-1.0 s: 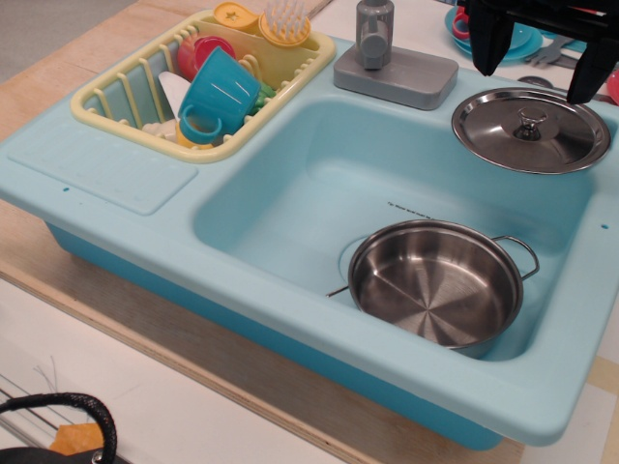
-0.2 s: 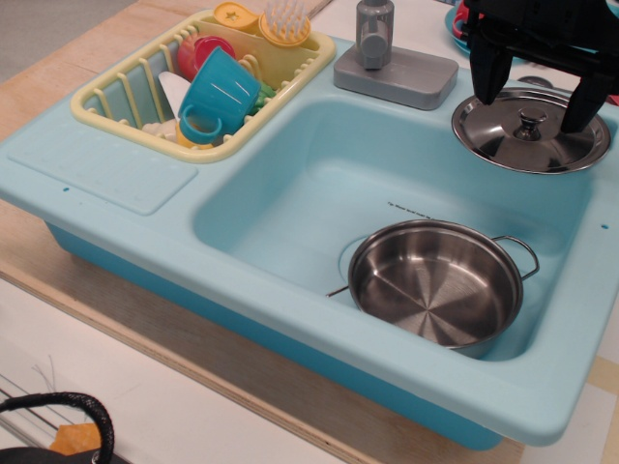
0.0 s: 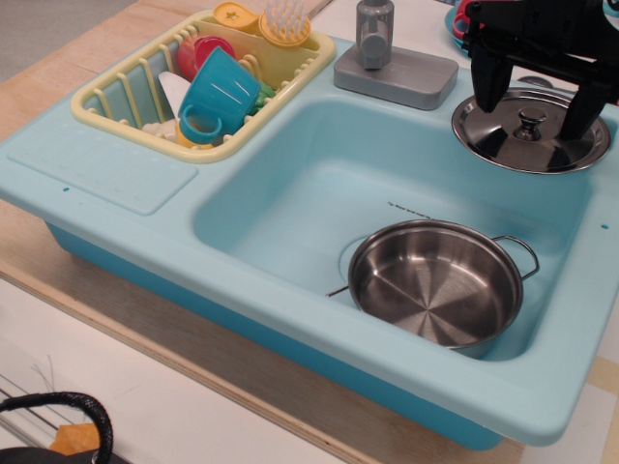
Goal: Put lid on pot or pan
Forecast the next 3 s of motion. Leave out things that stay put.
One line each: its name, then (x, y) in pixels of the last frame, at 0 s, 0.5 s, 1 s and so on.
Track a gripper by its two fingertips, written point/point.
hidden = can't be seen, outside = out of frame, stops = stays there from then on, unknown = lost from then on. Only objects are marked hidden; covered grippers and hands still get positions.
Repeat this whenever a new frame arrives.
round steel lid: (531, 130) (529, 131) (527, 132) (518, 143) (497, 155) (482, 207) (461, 245)
black robot gripper: (486, 111)/(569, 140) (500, 115)/(557, 134) (513, 118)/(545, 129) (503, 129)/(537, 140) (480, 138)/(517, 151) (461, 187)/(505, 199) (437, 222)/(485, 235)

